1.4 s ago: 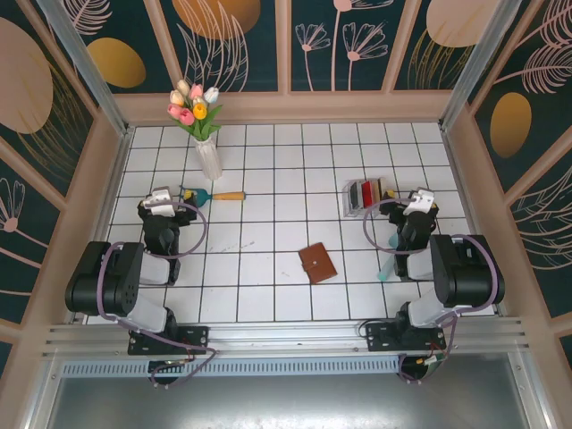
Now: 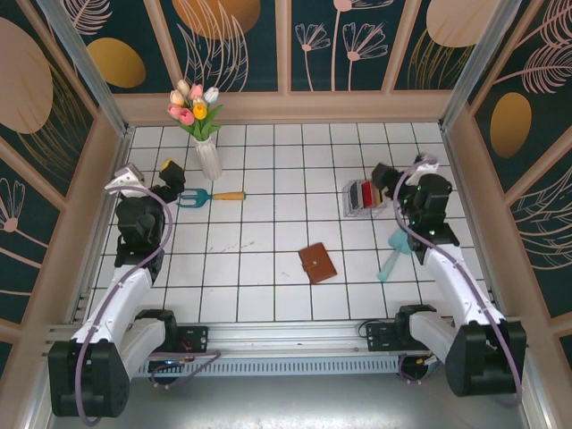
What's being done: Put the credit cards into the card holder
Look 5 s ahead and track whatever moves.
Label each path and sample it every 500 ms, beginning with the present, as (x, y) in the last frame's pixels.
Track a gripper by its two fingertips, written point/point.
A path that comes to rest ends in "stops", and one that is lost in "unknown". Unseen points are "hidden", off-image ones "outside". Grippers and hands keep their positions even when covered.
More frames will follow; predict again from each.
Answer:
brown leather card holder: (317, 263) (300, 256) (282, 250) (271, 243) (283, 236) (295, 229) (299, 226) (299, 228) (299, 231) stops
robot's left gripper: (142, 174)/(170, 161) (212, 214)/(228, 204) (212, 222)/(228, 211) (211, 224)/(230, 213) (211, 224)/(230, 212) (258, 202)/(279, 199) (294, 194)/(310, 195) (295, 210)/(309, 211) (282, 235)/(294, 235) (290, 232)/(295, 232) (286, 239)/(287, 238)
robot's right gripper: (379, 165)/(400, 173) (319, 249)/(331, 252) (294, 251)/(304, 252) (258, 249)/(264, 248) (269, 260)/(275, 258) (298, 239)/(306, 239) (306, 245)/(313, 245) (308, 238)/(315, 240) (311, 233)/(317, 235) (310, 233)/(316, 235) (302, 224)/(314, 228)

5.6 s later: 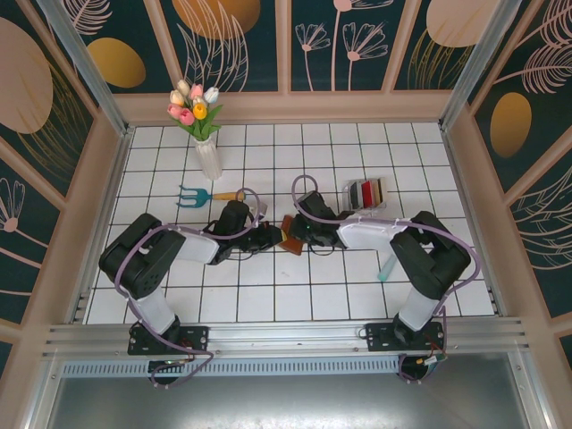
robot's left gripper: (284, 238)/(285, 237) (283, 234)/(284, 233) (282, 233)/(284, 232) (282, 233)/(284, 232) (270, 234)/(284, 228) (274, 230)/(288, 226) stops
robot's right gripper: (295, 231)/(302, 233) (321, 237)/(322, 237) (309, 224)/(326, 232) (304, 231)/(312, 234) (310, 223)/(310, 224) (303, 224)/(303, 224) (300, 223)/(301, 223) (305, 224)/(305, 224) (304, 225)/(304, 225) (299, 224)/(299, 224) (297, 224)/(297, 224)

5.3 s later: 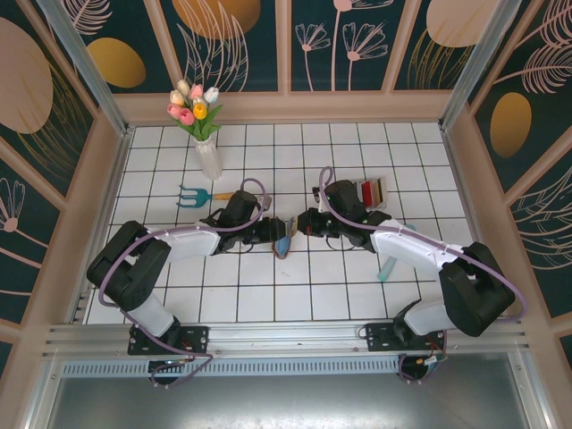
brown leather card holder: (283, 238) (291, 241) (294, 242) (292, 249) (287, 252) (284, 253) (287, 251) (289, 249) stops
clear box of cards: (365, 198) (365, 198) (365, 198) (365, 198) (365, 198) (365, 198) (365, 198) (365, 198) (349, 202) (324, 209) (319, 209)
gold credit card with black stripe: (375, 192) (375, 192) (375, 192) (375, 192) (375, 192) (375, 192) (375, 192) (375, 192) (359, 195) (332, 200) (327, 202)
robot's left gripper: (277, 232)/(285, 231) (278, 235)/(279, 235) (278, 238)/(279, 238) (277, 244)/(278, 243) (242, 249)/(255, 242) (196, 248)/(206, 237) (221, 231)/(237, 223) (264, 204)/(283, 198) (277, 198)/(297, 193) (274, 204)/(292, 198) (289, 217)/(303, 210)
robot's right gripper: (297, 224)/(298, 224) (322, 235)/(327, 237) (306, 204)/(313, 206) (287, 238)/(294, 240) (274, 247)/(291, 246) (267, 248)/(290, 245) (290, 190)/(321, 193) (382, 168)/(404, 185) (352, 174)/(370, 187) (317, 184)/(335, 191) (321, 199)/(338, 208)

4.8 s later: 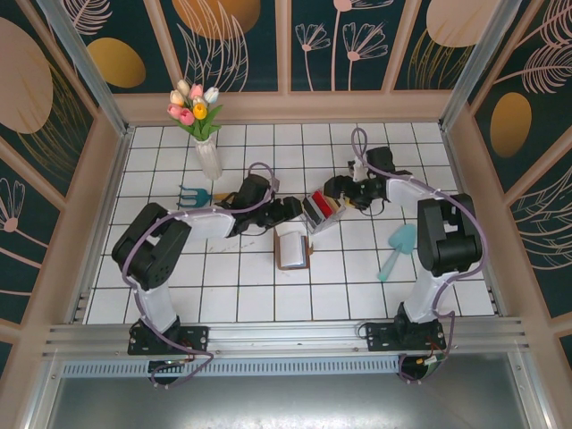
gold credit card with black stripe: (330, 201) (323, 203) (322, 204) (322, 204) (324, 204) (327, 203) (327, 203) (324, 207) (320, 213) (316, 219) (311, 227)
robot's left gripper: (285, 217)/(301, 210) (290, 215)/(303, 208) (289, 215)/(302, 209) (288, 217)/(301, 210) (287, 216)/(300, 209) (287, 216)/(300, 209) (287, 216)/(300, 209) (287, 216)/(300, 210) (283, 210)/(298, 203) (268, 223)/(284, 217) (259, 231)/(279, 226)
robot's right gripper: (324, 193)/(342, 201) (318, 197)/(335, 205) (322, 186)/(344, 184) (323, 201)/(344, 196) (326, 198)/(344, 193) (327, 196)/(342, 192) (330, 194)/(337, 192) (329, 187)/(330, 187) (324, 185)/(324, 185) (320, 217)/(321, 217) (319, 223)/(319, 223)

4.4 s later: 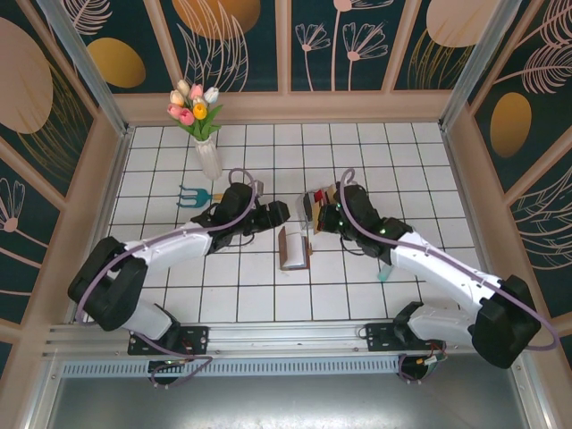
gold credit card with black stripe: (317, 217) (312, 226) (307, 234) (307, 243) (308, 247) (305, 247) (292, 243) (289, 247) (287, 247) stops
robot's left gripper: (271, 218)/(287, 212) (259, 229)/(279, 224) (264, 235)/(285, 230) (272, 241)/(289, 239) (273, 243)/(274, 243) (272, 246)/(273, 246) (273, 248)/(274, 248) (270, 249)/(275, 246) (267, 245)/(267, 245) (272, 248)/(272, 247) (259, 252)/(271, 246)
robot's right gripper: (323, 212)/(323, 212) (320, 222)/(320, 222) (312, 227)/(313, 227) (312, 237)/(313, 237) (315, 241)/(315, 241) (309, 242)/(309, 242) (294, 237)/(295, 237) (293, 241)/(293, 242) (291, 243)/(291, 243) (289, 242)/(290, 242) (291, 246)/(291, 246)

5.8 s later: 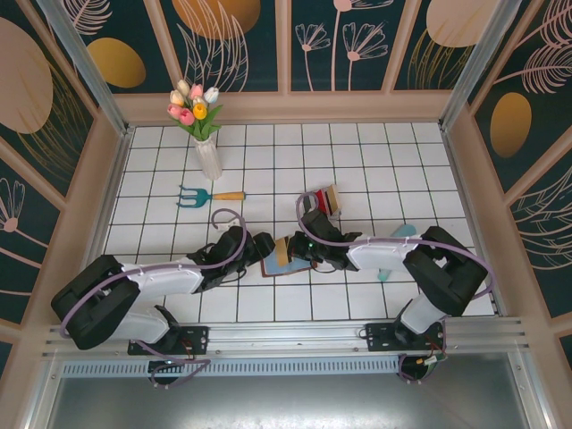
gold credit card with black stripe: (284, 251) (291, 250) (296, 249) (294, 250) (292, 252) (291, 257) (282, 258) (279, 258) stops
robot's left gripper: (255, 249)/(271, 241) (262, 252)/(266, 250) stops
robot's right gripper: (291, 247)/(291, 247) (290, 240)/(290, 240) (299, 245)/(299, 245) (303, 248)/(304, 248) (299, 249)/(299, 249) (299, 254)/(299, 254) (289, 254)/(289, 254) (289, 255)/(294, 256) (284, 260)/(284, 260) (298, 259)/(301, 259) (305, 243)/(312, 243)

